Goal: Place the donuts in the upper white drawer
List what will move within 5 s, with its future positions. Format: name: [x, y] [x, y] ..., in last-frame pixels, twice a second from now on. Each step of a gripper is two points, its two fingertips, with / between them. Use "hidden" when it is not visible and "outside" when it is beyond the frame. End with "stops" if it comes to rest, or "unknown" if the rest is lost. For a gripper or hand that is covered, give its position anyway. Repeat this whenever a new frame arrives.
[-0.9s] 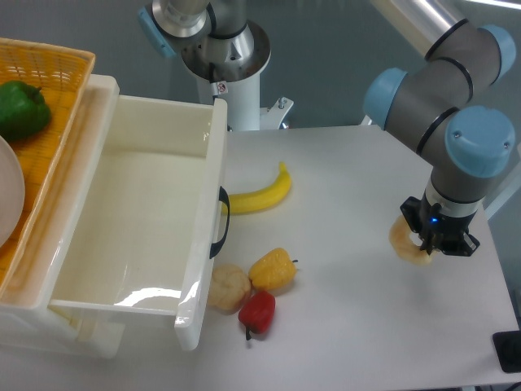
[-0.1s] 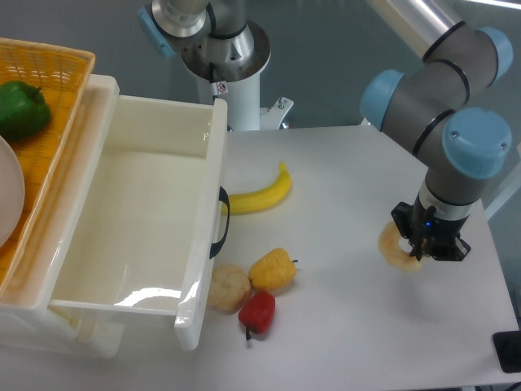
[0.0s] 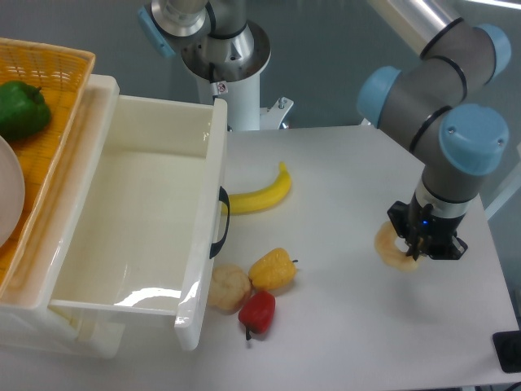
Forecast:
glazed ring donut: [396, 246] [359, 240] [300, 224] [232, 211] [181, 206] [164, 232] [150, 245] [133, 248] stops
gripper: [416, 253]/[416, 253] [381, 246]/[381, 246] [320, 229]/[320, 229] [252, 215]/[252, 215] [192, 210]/[192, 210] [175, 219]/[157, 206] [193, 222]/[146, 190] [277, 218]/[225, 195] [347, 215]/[299, 193] [388, 235]/[345, 210] [408, 242]/[374, 211]

